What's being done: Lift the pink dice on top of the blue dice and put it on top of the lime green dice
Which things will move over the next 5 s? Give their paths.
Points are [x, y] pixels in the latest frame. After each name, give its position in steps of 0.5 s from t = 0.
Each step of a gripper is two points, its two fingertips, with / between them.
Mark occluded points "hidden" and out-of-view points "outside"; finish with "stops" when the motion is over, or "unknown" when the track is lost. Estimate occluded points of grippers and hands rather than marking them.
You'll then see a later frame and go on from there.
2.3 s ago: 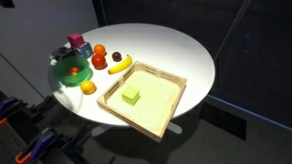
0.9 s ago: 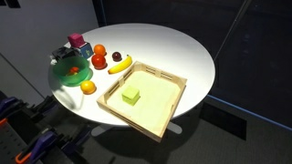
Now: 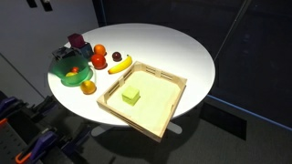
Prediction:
gripper: [49, 12]/[35, 9] [59, 17]/[46, 14] [67, 21]/[54, 19] [70, 27]/[59, 24] [73, 29]/[63, 26] [73, 30]/[63, 27] [73, 30]/[63, 27] [75, 31]/[64, 28] [77, 34]/[66, 31] [80, 40]/[70, 36] [80, 40]/[70, 36]

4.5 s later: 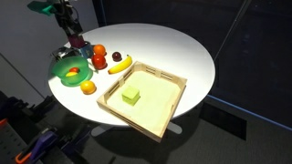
pink dice: [76, 41] [76, 40] [75, 40] [75, 40] [75, 40] [75, 40] [75, 40] [75, 40] [75, 40] [75, 36] [77, 31]
gripper: [80, 40]/[70, 36] [80, 40]/[70, 36] [81, 37]/[71, 33] [83, 32]/[73, 29] [82, 34]/[72, 31] [81, 36]/[71, 33] [81, 38]/[71, 35] [81, 41]/[73, 39] [80, 42]/[75, 40] [79, 38]/[74, 37] [82, 33]/[77, 31]

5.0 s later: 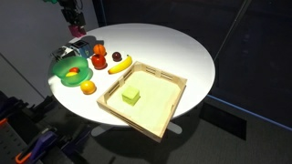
pink dice: [77, 31] [75, 28] [74, 26] [74, 26] [79, 32] [89, 40] [96, 49] [97, 55] [97, 57] stops
gripper: [82, 33]/[77, 31] [84, 30]/[79, 29] [82, 28]/[76, 27] [78, 29]/[73, 27] [82, 37]/[79, 33] [94, 45]/[91, 40] [101, 55]/[99, 49] [100, 62]/[99, 55] [100, 63]/[99, 56] stops

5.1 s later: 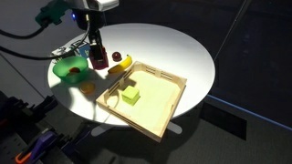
pink dice: [99, 59] [108, 62] [116, 66] [122, 74] [126, 81] [128, 84] [130, 85] stops
gripper: [102, 65]/[101, 58] [109, 68]/[109, 61] [119, 72]/[117, 65] [125, 80]/[122, 73] [130, 86]/[125, 79] [133, 90]/[128, 83] [135, 91]/[130, 84] [136, 90]/[131, 83] [135, 93]/[130, 86] [137, 95]/[128, 82] [139, 92]/[129, 79]

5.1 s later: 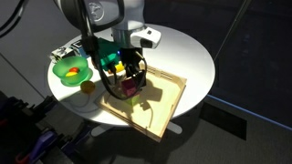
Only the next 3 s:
gripper: [139, 91]/[130, 78] [138, 84]/[129, 71] [128, 76]/[119, 63] [117, 60]/[107, 48] [104, 42]/[93, 32] [85, 29]/[72, 20] [69, 14]/[56, 7]

